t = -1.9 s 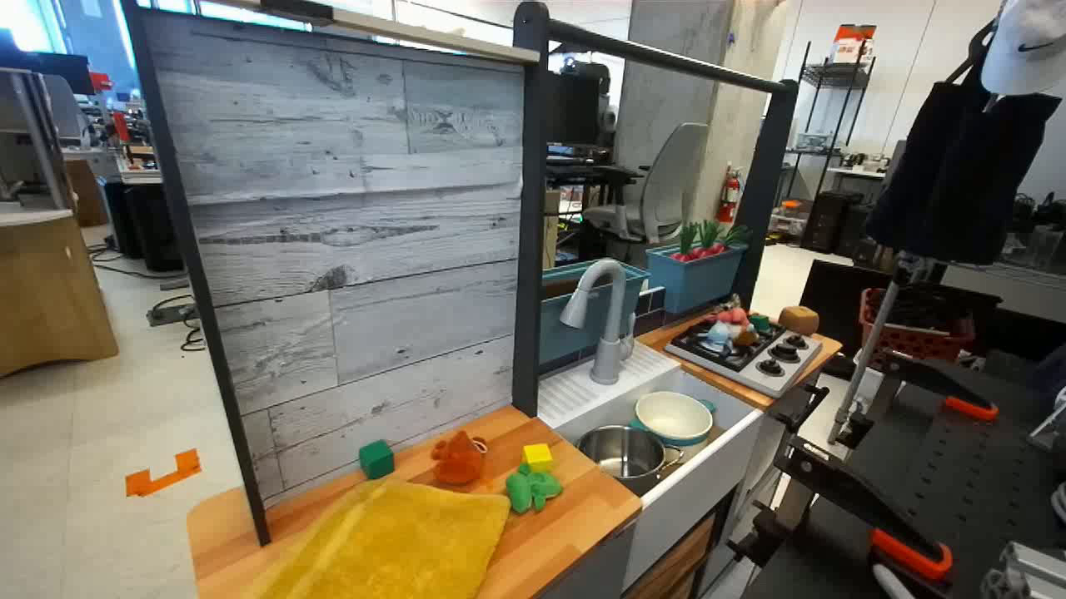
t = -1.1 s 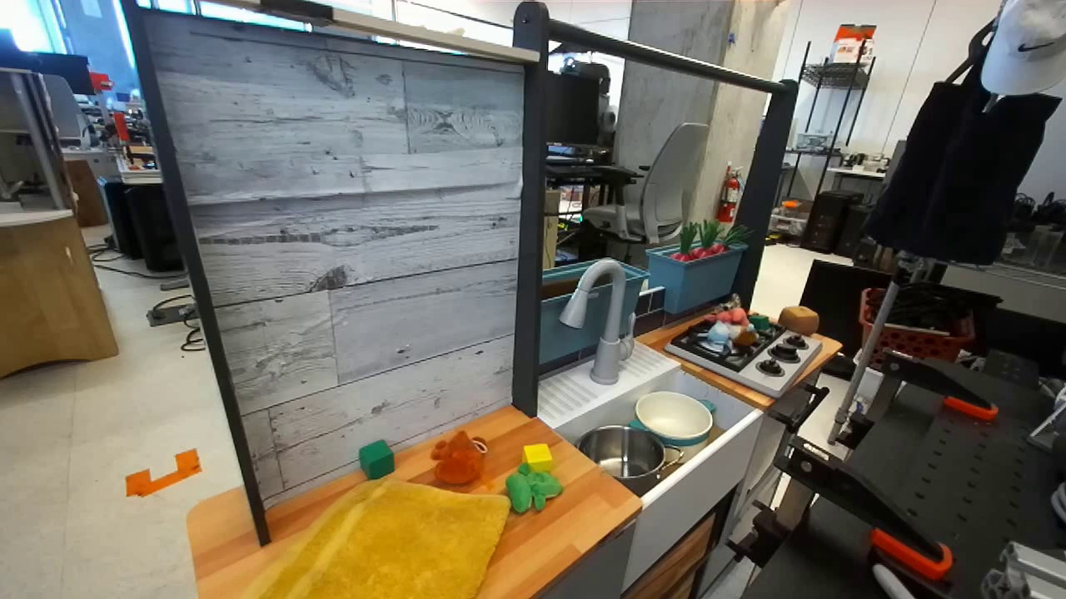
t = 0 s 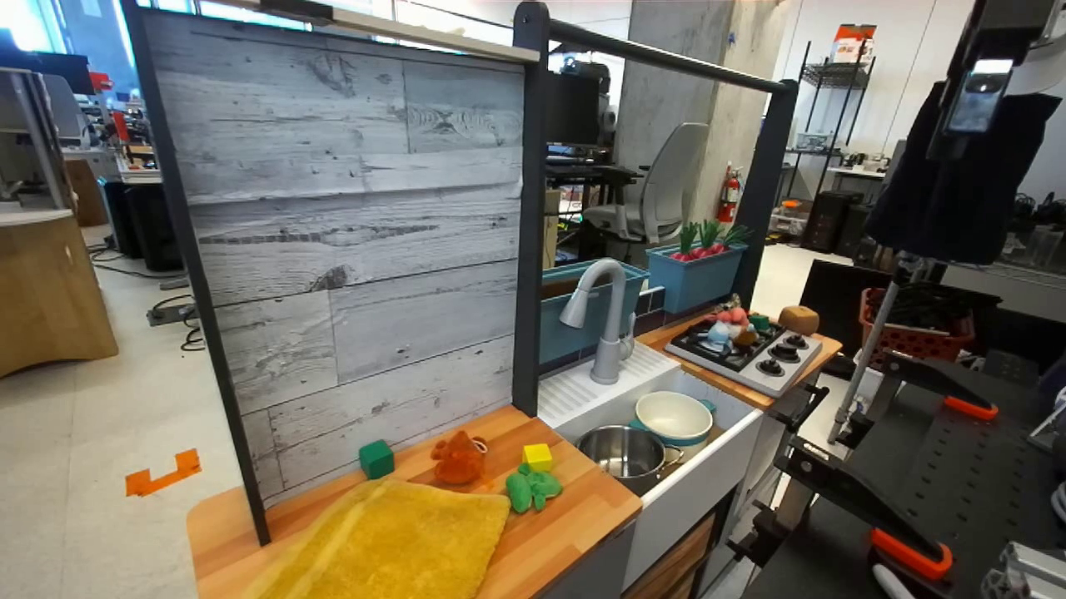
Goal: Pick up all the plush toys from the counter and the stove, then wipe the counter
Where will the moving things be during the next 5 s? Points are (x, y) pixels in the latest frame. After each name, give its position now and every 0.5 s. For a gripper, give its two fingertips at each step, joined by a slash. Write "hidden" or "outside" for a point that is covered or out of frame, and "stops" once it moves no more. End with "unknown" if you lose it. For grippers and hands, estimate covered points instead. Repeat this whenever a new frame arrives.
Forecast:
yellow cube: (536, 458) (536, 458) (536, 458) (536, 458) (536, 458) (536, 458) (536, 458) (546, 427) (575, 397) (602, 419) (616, 444)
gripper: (946, 157)/(967, 136) (812, 182)/(793, 165) (637, 268)/(580, 264) (631, 279)/(573, 276) (599, 355)/(536, 355) (563, 442)/(503, 456) (543, 455)/(505, 466) (534, 441)/(512, 444) (578, 392)/(557, 394) (628, 393)/(608, 396) (624, 427)/(591, 434)

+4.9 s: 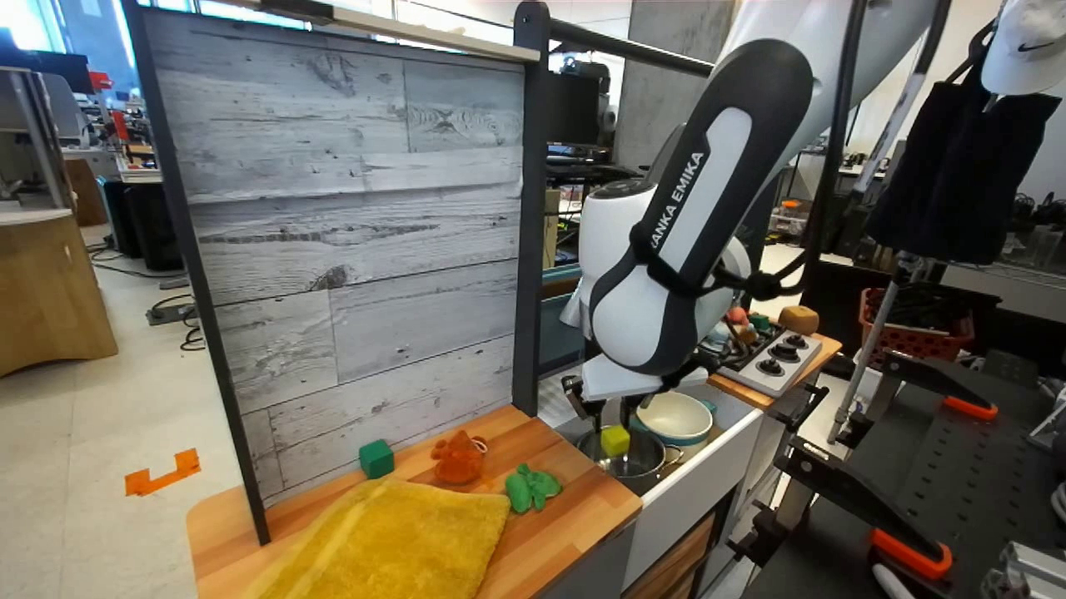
green plush toy: (531, 489) (531, 489) (531, 489) (531, 489) (562, 462) (600, 427) (638, 392) hidden hidden hidden hidden
gripper: (623, 423)/(599, 428) (602, 426)/(544, 434) (517, 476)/(451, 478) (560, 467)/(489, 475) (542, 487)/(503, 493) (560, 464)/(553, 465) (652, 399)/(642, 400) (618, 392)/(574, 392) (536, 404)/(469, 400) (496, 436)/(427, 437) (476, 458)/(443, 459)

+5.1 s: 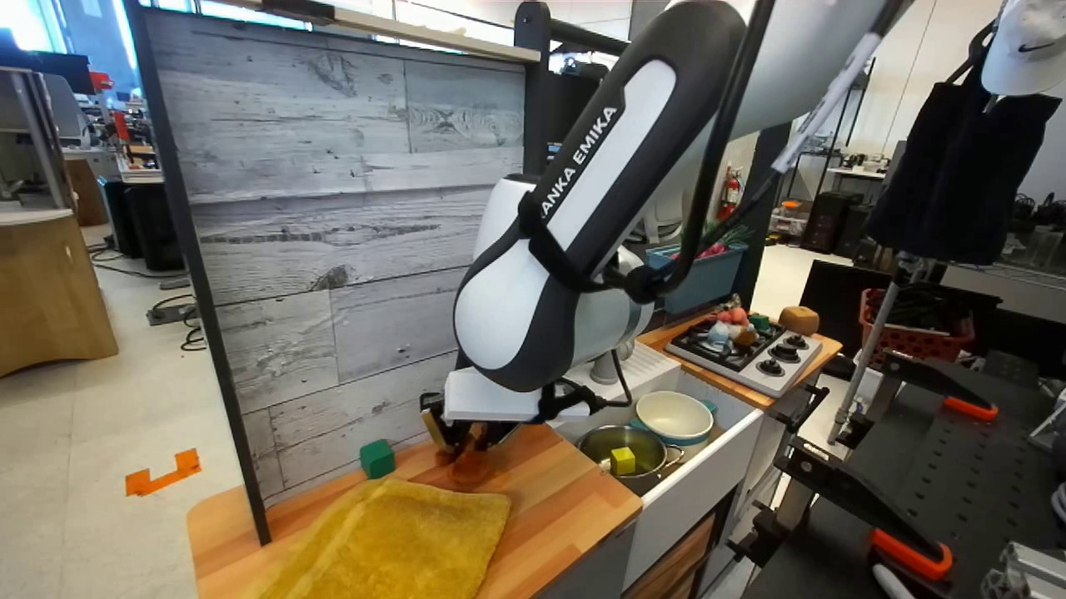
orange plush toy: (468, 459) (577, 417) (608, 418) (614, 449) stops
green cube: (376, 459) (376, 459) (376, 459) (376, 459) (376, 459) (376, 459) (376, 459) (376, 459) (376, 459) (378, 459) (405, 453)
gripper: (477, 461)/(455, 462) (581, 421)/(571, 422) (620, 404)/(592, 407) (600, 389)/(536, 398) (509, 401)/(438, 407) (503, 402)/(438, 422) (482, 402)/(416, 422) (449, 419)/(378, 428) (431, 433)/(358, 442) (409, 445)/(351, 455) (418, 446)/(392, 449)

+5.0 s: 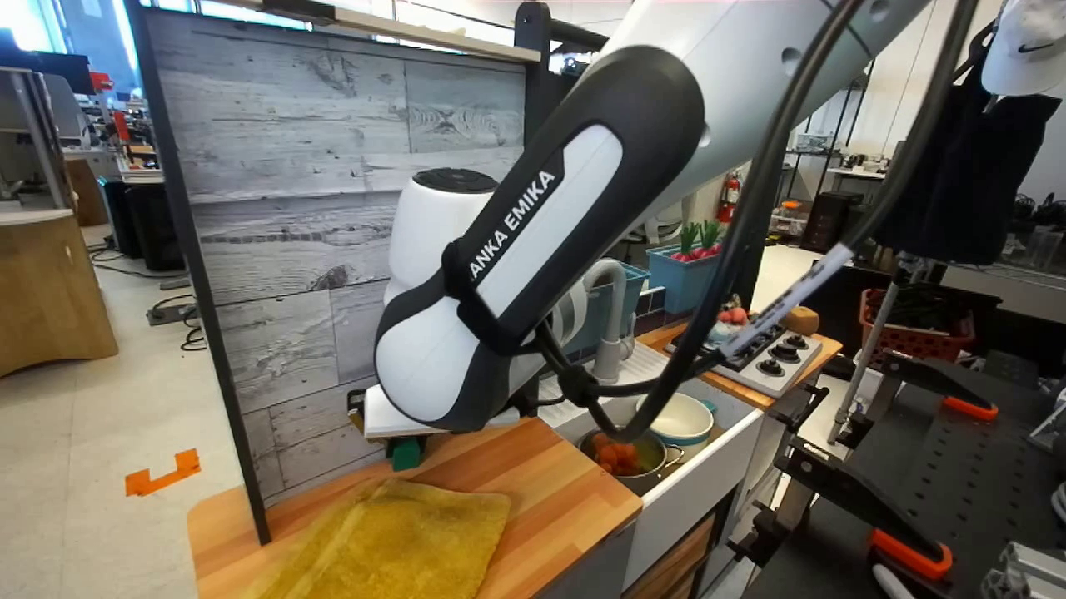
green cube: (405, 453) (484, 423) (562, 392) (641, 361) (658, 384) (659, 422) stops
gripper: (418, 446)/(392, 449) (488, 428)/(463, 427) (630, 371)/(609, 371) (664, 347)/(645, 348) (686, 373)/(667, 376) (679, 357)/(640, 363) (670, 301)/(621, 313) (657, 240)/(611, 243) (686, 262)/(648, 275) (729, 276)/(694, 294) (719, 277)/(685, 294)

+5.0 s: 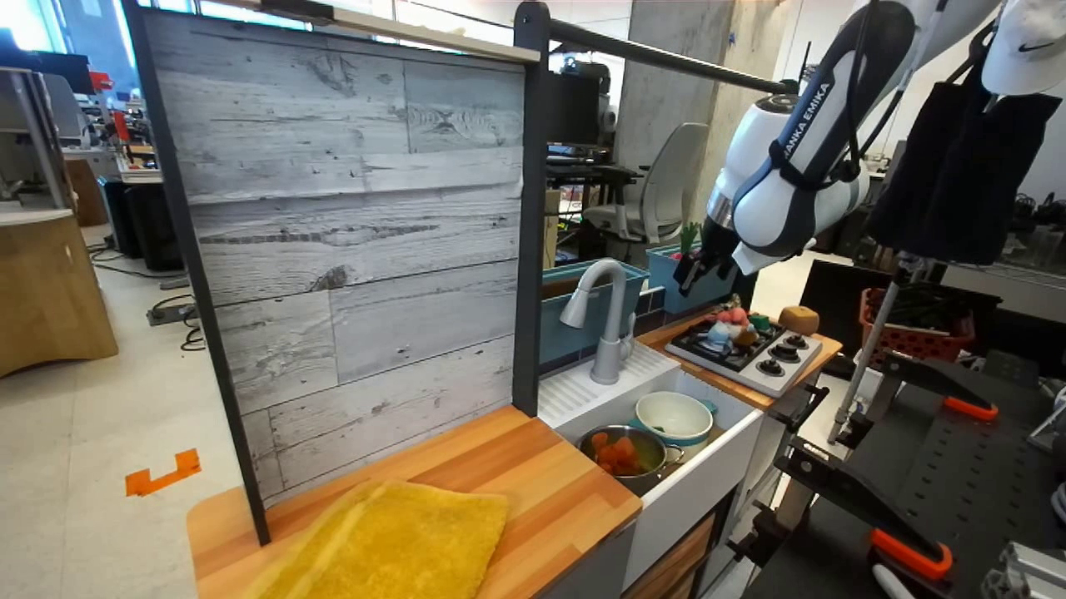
blue and brown plush toy: (730, 334) (730, 334) (730, 334) (716, 349) (703, 363) (679, 396) (662, 421) stops
gripper: (719, 277)/(685, 294) (741, 320)/(708, 335) (741, 332)/(726, 338) (736, 335)/(735, 336) (713, 332)/(711, 333) (702, 353)/(694, 355) (730, 309)/(701, 316) (790, 281)/(749, 288) (759, 316)/(720, 317) (735, 320)/(715, 320) (722, 318)/(714, 318)

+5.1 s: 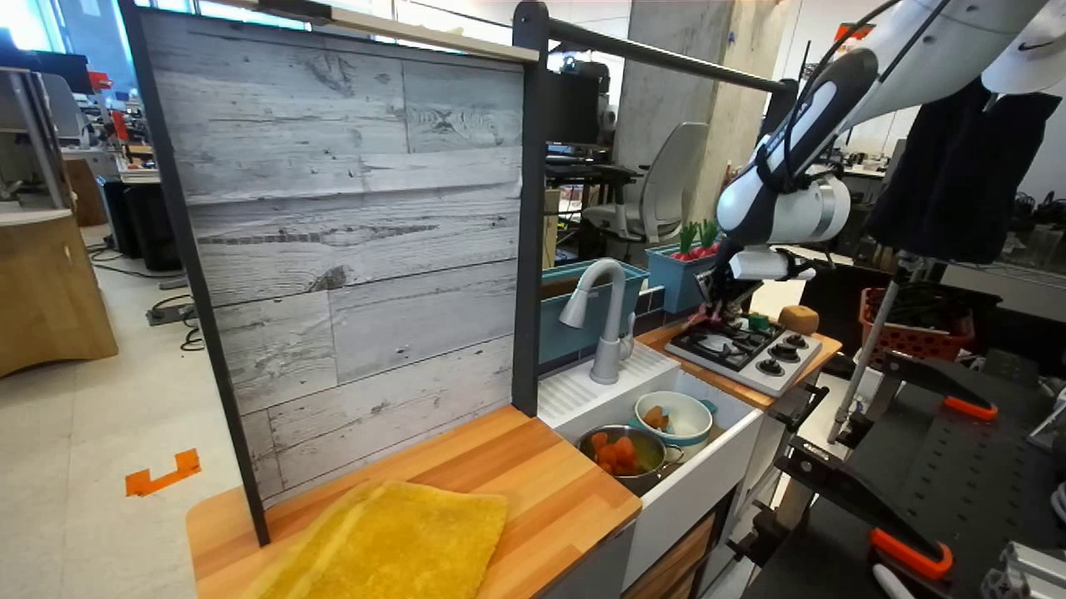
pink plush toy: (708, 314) (688, 356) (677, 384) (677, 413) stops
gripper: (718, 316)/(711, 316) (704, 350)/(697, 351) (699, 372)/(681, 377) (754, 308)/(721, 319) (793, 269)/(756, 276) (758, 278)/(721, 284) (753, 290)/(717, 296) (762, 292)/(723, 296) (752, 303)/(719, 305) (740, 313)/(730, 314) (724, 298)/(717, 298)

